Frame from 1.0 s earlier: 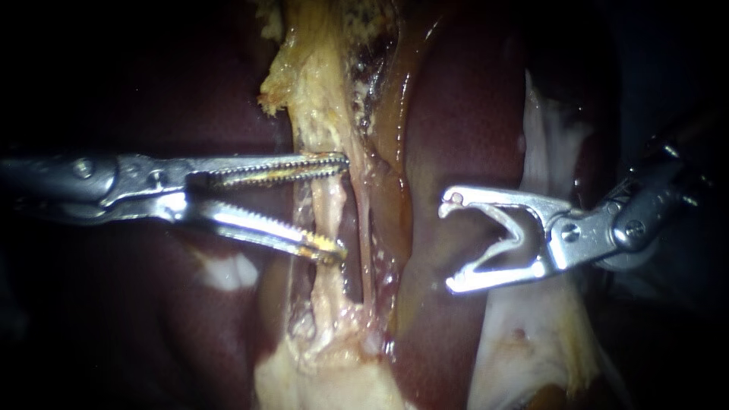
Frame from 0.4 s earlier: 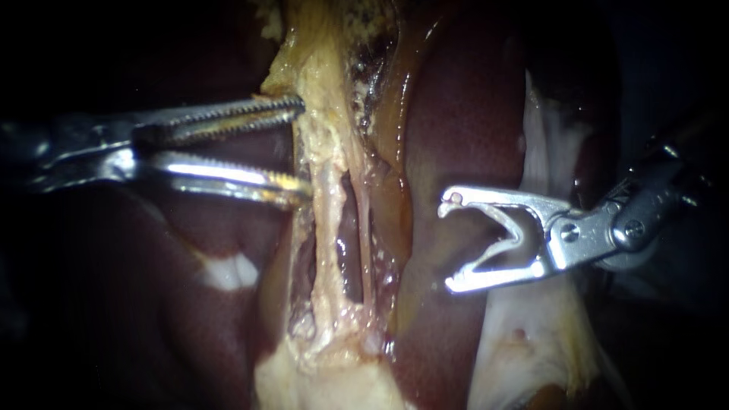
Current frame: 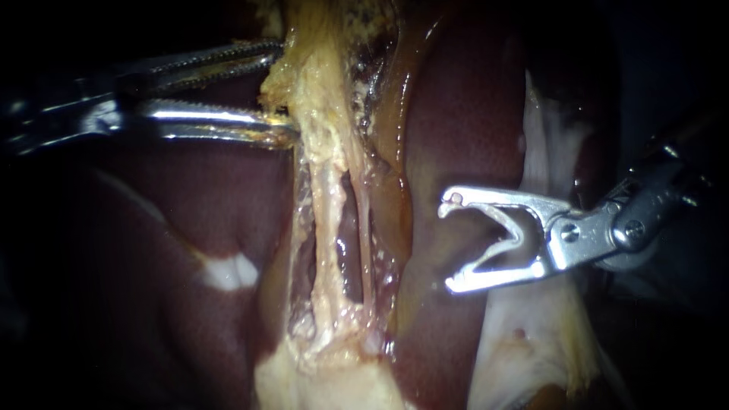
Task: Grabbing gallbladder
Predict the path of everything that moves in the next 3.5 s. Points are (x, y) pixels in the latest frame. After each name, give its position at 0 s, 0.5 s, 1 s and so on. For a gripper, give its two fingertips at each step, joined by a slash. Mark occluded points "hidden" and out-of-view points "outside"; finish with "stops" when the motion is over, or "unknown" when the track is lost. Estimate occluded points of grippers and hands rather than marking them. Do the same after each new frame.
left gripper: (284, 49)/(296, 136) (286, 35)/(306, 116) (313, 75)/(316, 84) (294, 79)/(298, 97) (275, 42)/(289, 100) (268, 40)/(293, 109) (290, 57)/(309, 107) (296, 83)/(300, 89)

